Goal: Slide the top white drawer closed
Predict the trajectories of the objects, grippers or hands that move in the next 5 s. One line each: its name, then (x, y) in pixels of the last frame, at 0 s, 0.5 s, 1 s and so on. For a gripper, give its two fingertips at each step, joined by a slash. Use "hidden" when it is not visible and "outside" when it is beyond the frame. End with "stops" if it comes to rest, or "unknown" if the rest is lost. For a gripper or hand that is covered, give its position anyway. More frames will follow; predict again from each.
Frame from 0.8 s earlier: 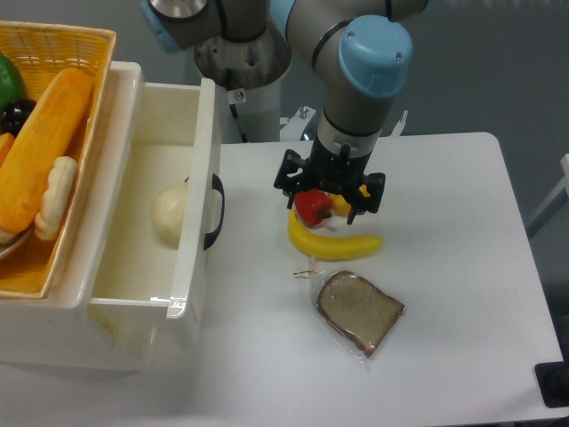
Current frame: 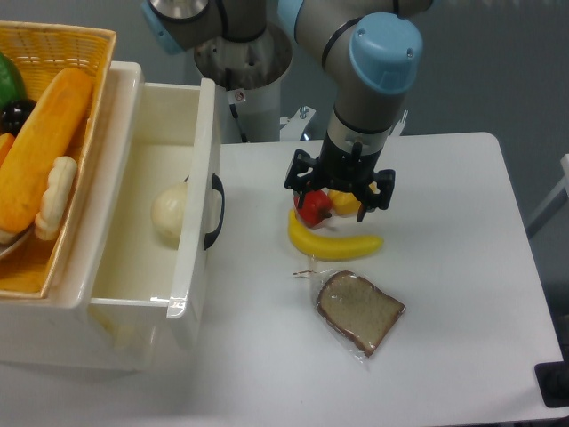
white drawer with black handle: (164, 197) (164, 197) (164, 197) (164, 197) (156, 197) (149, 197) (135, 197) (128, 197) stops
pale pear: (175, 213) (175, 213) (175, 213) (175, 213) (167, 213) (158, 214) hidden hidden hidden hidden hidden
gripper: (356, 215)/(301, 203) (354, 216)/(301, 205) (321, 226)/(271, 217) (295, 232)/(246, 225) (281, 235)/(232, 227) (268, 236)/(219, 226) (246, 238)/(197, 225) (237, 238)/(187, 224) (232, 238)/(183, 224) (235, 239)/(186, 225) (333, 230)/(281, 222)

